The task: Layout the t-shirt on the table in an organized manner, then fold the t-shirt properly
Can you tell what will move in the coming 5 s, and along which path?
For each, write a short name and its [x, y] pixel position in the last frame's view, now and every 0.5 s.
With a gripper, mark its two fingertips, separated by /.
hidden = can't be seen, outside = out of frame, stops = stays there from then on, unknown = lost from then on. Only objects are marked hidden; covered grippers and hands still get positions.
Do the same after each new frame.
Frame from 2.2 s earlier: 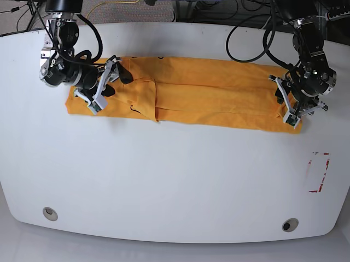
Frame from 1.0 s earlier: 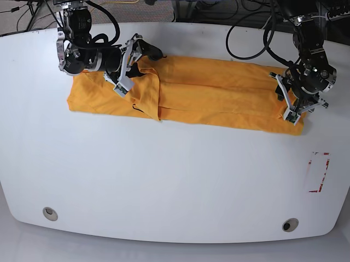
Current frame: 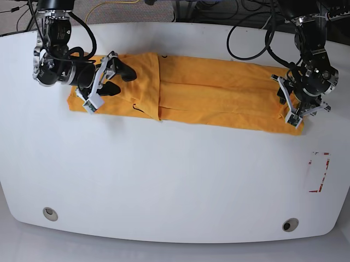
robot's left gripper: [294, 112]/[282, 105] [291, 123]/[277, 117] [293, 122]/[272, 114] [295, 119]/[280, 114] [305, 116]/[297, 113] [327, 118]/[320, 115] [335, 112]/[314, 108] [318, 104]/[300, 103] [311, 103]/[294, 103] [290, 108]/[288, 108] [296, 115]/[294, 114]
robot's right gripper: [135, 79]/[121, 91] [120, 88]/[113, 93] [129, 83]/[122, 89] [132, 86]/[125, 91] [129, 87]/[122, 91] stops

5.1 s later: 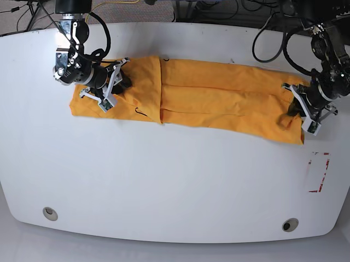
orange t-shirt: [189, 96] [177, 95] [165, 95] [162, 94] stops
robot's left gripper: [292, 116]/[290, 115] [247, 106]/[245, 104] [212, 117]/[210, 115] [204, 115]/[201, 112] [193, 114]/[182, 99] [206, 133]/[191, 118] [233, 122]/[228, 118] [235, 104]/[235, 104] [235, 101]/[235, 100] stops
robot's right gripper: [128, 85]/[121, 90] [128, 85]/[121, 90] [128, 85]/[121, 90] [128, 86]/[121, 90] [128, 86]/[121, 90] [128, 86]/[121, 90] [127, 86]/[120, 91] [126, 103]/[118, 110] [90, 113]/[59, 119] [75, 109]/[52, 105] [72, 97]/[54, 91]

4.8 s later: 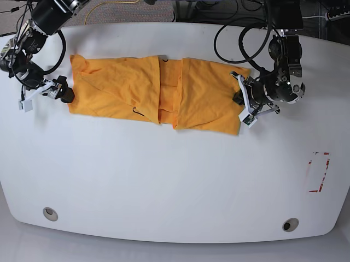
orange t-shirt: [160, 92] [160, 92] [161, 92] [157, 97] [153, 102] [150, 115] [147, 120] [149, 121] stops
robot's left gripper: [236, 101]/[235, 100] [236, 101]/[236, 101] [236, 100]/[235, 100] [236, 100]/[235, 100] [219, 108]/[219, 108] [188, 119]/[187, 119] [177, 118]/[177, 118] [177, 119]/[177, 119] [177, 119]/[177, 119] [177, 119]/[177, 118] [181, 121]/[176, 118]
robot's right gripper: [70, 102]/[52, 96] [82, 94]/[64, 89] [102, 94]/[87, 93] [98, 90]/[96, 90] [88, 103]/[86, 103] [115, 111]/[113, 112] [137, 133]/[135, 134] [150, 130]/[148, 131] [160, 130]/[157, 131] [173, 125]/[151, 137] [174, 124]/[149, 137]

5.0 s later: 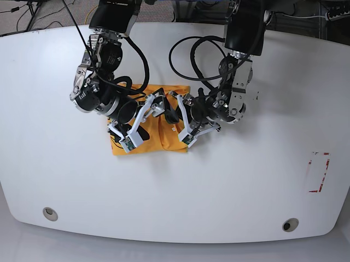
orange t-shirt: [150, 120] [154, 119] [155, 119] [154, 118] [154, 118] [151, 116] [156, 116] [160, 117] [160, 117] [162, 114] [164, 108]
robot's left gripper: [181, 121]/[176, 118] [204, 143]/[189, 135] [275, 172]/[256, 167] [203, 140]/[200, 139] [180, 112]/[178, 110] [191, 125]/[189, 123] [196, 146]/[194, 145] [195, 177]/[193, 175] [177, 137]/[175, 135] [181, 109]/[179, 108] [207, 122]/[205, 120]
robot's right gripper: [174, 124]/[149, 137] [163, 123]/[137, 137] [148, 134]/[124, 147] [129, 155]/[124, 158] [123, 146]/[118, 148] [117, 129]/[112, 130] [123, 107]/[117, 109] [127, 109]/[121, 112] [128, 126]/[123, 129] [129, 116]/[124, 118] [135, 96]/[130, 99]

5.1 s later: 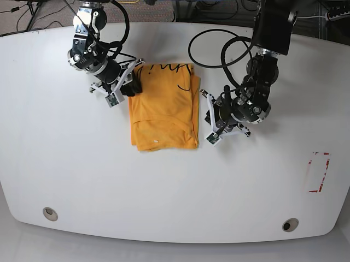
orange t-shirt: [165, 106] [165, 106] [164, 106] [163, 105] [186, 109] [228, 110] [288, 106] [329, 98] [344, 92] stops
robot's left gripper: [208, 123]/[206, 122] [205, 143]/[203, 141] [170, 152]/[163, 148] [158, 122]/[146, 113] [168, 118]/[157, 110] [225, 122]/[216, 112] [286, 118]/[277, 108] [331, 107]/[322, 100] outside/[341, 108] [306, 154]/[294, 145] [286, 140]/[272, 138]
robot's right gripper: [137, 94]/[132, 97] [131, 102]/[125, 105] [98, 114]/[92, 116] [98, 114]/[91, 116] [98, 114]/[91, 116] [98, 114]/[92, 116] [98, 114]/[92, 116] [93, 114]/[87, 116] [94, 110]/[88, 112] [99, 116]/[92, 119] [99, 110]/[93, 112]

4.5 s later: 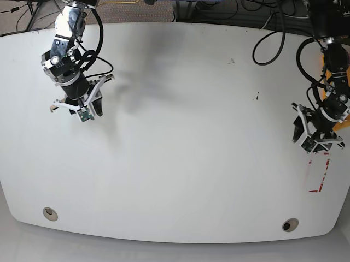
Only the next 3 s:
robot's left gripper: [309, 151]/[298, 142] [286, 143]/[271, 142] [267, 78]/[253, 75] [263, 11]/[249, 7] outside outside outside
robot's right gripper: [97, 115]/[91, 118] [98, 113]/[92, 115] [101, 61]/[95, 63] [102, 7]/[96, 9] outside outside outside

